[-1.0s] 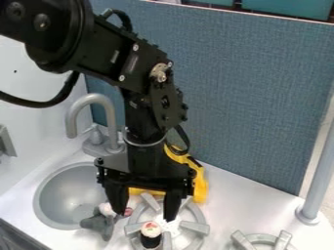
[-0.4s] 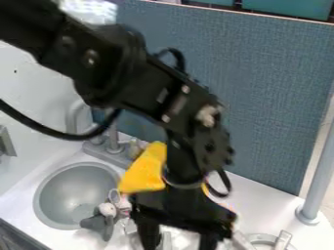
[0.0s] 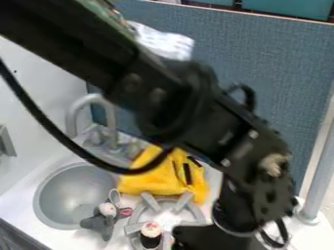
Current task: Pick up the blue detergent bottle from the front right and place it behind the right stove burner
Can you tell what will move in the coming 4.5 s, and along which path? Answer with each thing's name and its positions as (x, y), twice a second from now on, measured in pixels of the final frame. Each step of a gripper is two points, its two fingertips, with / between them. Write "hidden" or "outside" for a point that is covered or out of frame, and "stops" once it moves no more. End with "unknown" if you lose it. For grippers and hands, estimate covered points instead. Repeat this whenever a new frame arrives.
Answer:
blue detergent bottle: hidden hidden hidden hidden (271, 245) (276, 216) (276, 201) stops
black robot gripper: (194, 248)/(250, 248) (231, 248)/(287, 248) (260, 248)/(315, 248) (274, 247)/(314, 248) (270, 235)/(302, 240) (272, 199)/(300, 203) (275, 187)/(298, 188) (278, 188)/(300, 188) (267, 187)/(297, 188) (242, 186)/(283, 190)

